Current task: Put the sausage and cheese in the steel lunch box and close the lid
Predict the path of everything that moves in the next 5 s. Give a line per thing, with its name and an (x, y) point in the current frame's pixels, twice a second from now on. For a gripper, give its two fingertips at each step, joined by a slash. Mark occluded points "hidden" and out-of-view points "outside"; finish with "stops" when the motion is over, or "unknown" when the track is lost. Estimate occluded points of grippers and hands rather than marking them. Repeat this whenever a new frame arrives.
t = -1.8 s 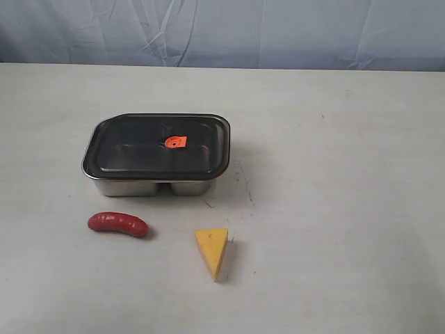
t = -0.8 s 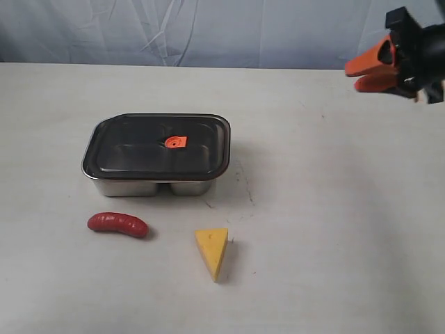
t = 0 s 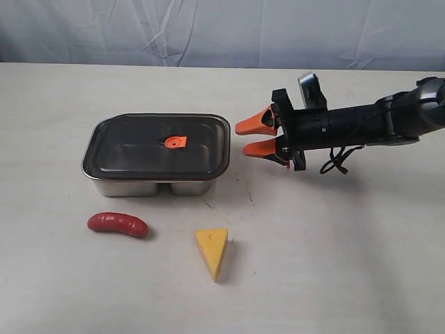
dark lunch box lid with orange valve: (158, 146) (158, 146) (158, 146) (158, 146) (158, 138) (157, 130) (178, 109) (230, 72) (285, 55) (288, 102) (280, 126)
robot's right gripper: (235, 127)/(245, 149) (220, 134)/(231, 156) (214, 133)/(223, 155) (211, 138)/(218, 154) (213, 143)/(216, 151) (210, 134)/(214, 142) (204, 93)/(207, 100) (251, 55)/(256, 59) (318, 33)/(325, 29) (298, 87)/(301, 78) (286, 119)/(288, 109)

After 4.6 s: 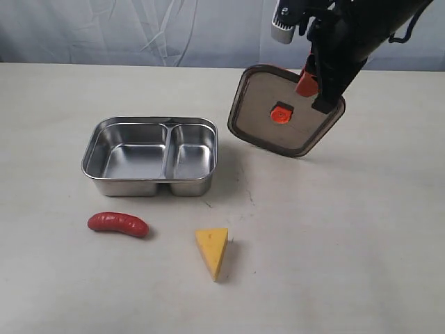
dark lunch box lid with orange valve: (285, 111) (279, 129) (281, 149) (283, 166) (283, 176) (282, 184) (281, 188) stops
robot's left gripper: outside outside outside outside outside outside outside outside (69, 170)/(69, 170) (106, 214)/(102, 249) (130, 209)/(119, 250)
robot's right gripper: (297, 92)/(300, 82) (284, 137)/(286, 127) (296, 205)/(298, 193) (286, 209)/(289, 197) (286, 228)/(291, 210) (272, 193)/(280, 181) (267, 153)/(274, 149) (288, 103)/(297, 100) (326, 100)/(335, 96) (333, 104)/(342, 99) (336, 107)/(345, 102)

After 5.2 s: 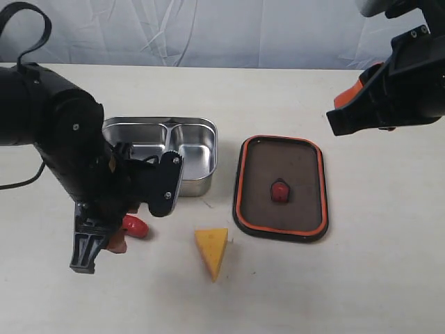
red sausage: (118, 223) (118, 223) (119, 224) (120, 224) (120, 226) (109, 230) (111, 149) (122, 124) (132, 158) (134, 159) (138, 163)
robot's left gripper: (134, 213)/(122, 252) (137, 214)/(122, 250) (130, 202)/(118, 237) (129, 210)/(119, 244) (127, 220)/(117, 252) (115, 226)/(110, 249) (122, 131)/(129, 153) (127, 114)/(139, 128) (132, 155)/(143, 168) (130, 154)/(145, 169) (119, 135)/(137, 156)
robot's right gripper: (336, 107)/(345, 102) (339, 117)/(348, 113) (339, 119)/(348, 114) (339, 119)/(348, 114) (339, 119)/(348, 114) (339, 119)/(348, 114) stops

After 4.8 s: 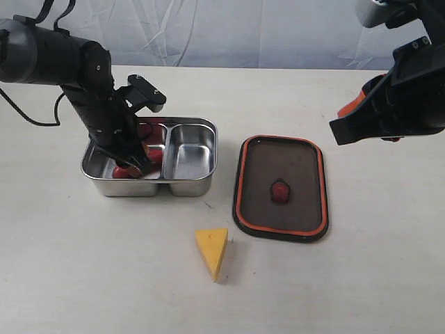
robot's left gripper: (125, 155)/(143, 174) (128, 112)/(150, 129) (176, 190)/(191, 209) (146, 246)/(163, 282) (168, 244)/(200, 266) (192, 228)/(229, 243) (183, 226)/(208, 260) (204, 217)/(224, 261) (208, 216)/(228, 258) (225, 218)/(243, 263) (209, 234)/(223, 280)
robot's right gripper: (340, 120)/(349, 116) (344, 117)/(353, 113) (347, 118)/(356, 113) (355, 127)/(364, 122) (355, 127)/(364, 122) (353, 124)/(363, 120) (353, 124)/(363, 119) (355, 123)/(364, 118) (354, 118)/(364, 114) stops

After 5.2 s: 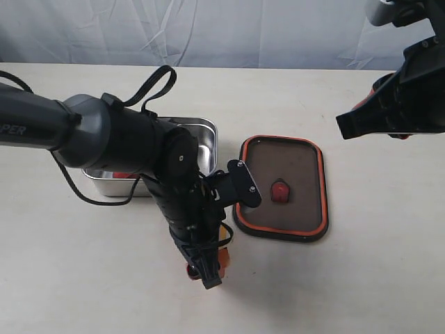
yellow cheese wedge: (213, 246) (211, 245) (209, 243) (206, 229) (202, 205) (197, 154) (179, 119) (183, 132) (187, 139) stops
robot's left gripper: (208, 236)/(221, 280) (207, 237)/(221, 280) (203, 239)/(215, 284) (199, 223)/(210, 269) (195, 197)/(207, 244) (190, 139)/(204, 185) (173, 112)/(195, 149) (177, 126)/(197, 162) (180, 135)/(201, 169) (181, 131)/(202, 165) (181, 131)/(202, 165)

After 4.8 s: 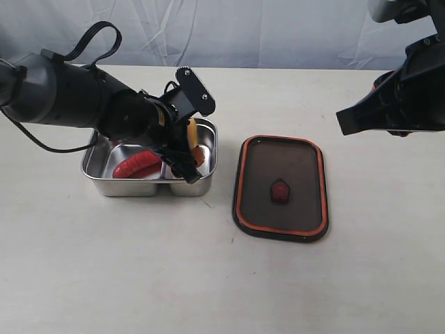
yellow cheese wedge: (187, 138) (189, 133) (191, 128) (189, 128) (188, 146) (189, 156) stops
robot's left gripper: (181, 131)/(202, 165) (179, 131)/(200, 165) (179, 125)/(197, 160) (183, 120)/(196, 157) (184, 115)/(195, 163) (175, 109)/(189, 158) (129, 112)/(149, 149) (111, 122)/(112, 123) (60, 181)/(61, 181) (55, 191)/(55, 191) (55, 191)/(55, 192)
robot's right gripper: (355, 116)/(365, 112) (356, 115)/(366, 111) (356, 115)/(366, 111) (355, 115)/(365, 111) (357, 123)/(367, 120) (357, 123)/(367, 120) (364, 127)/(374, 125) (345, 182)/(359, 180) (324, 186)/(362, 182) (313, 204)/(350, 201) (308, 216)/(343, 215)

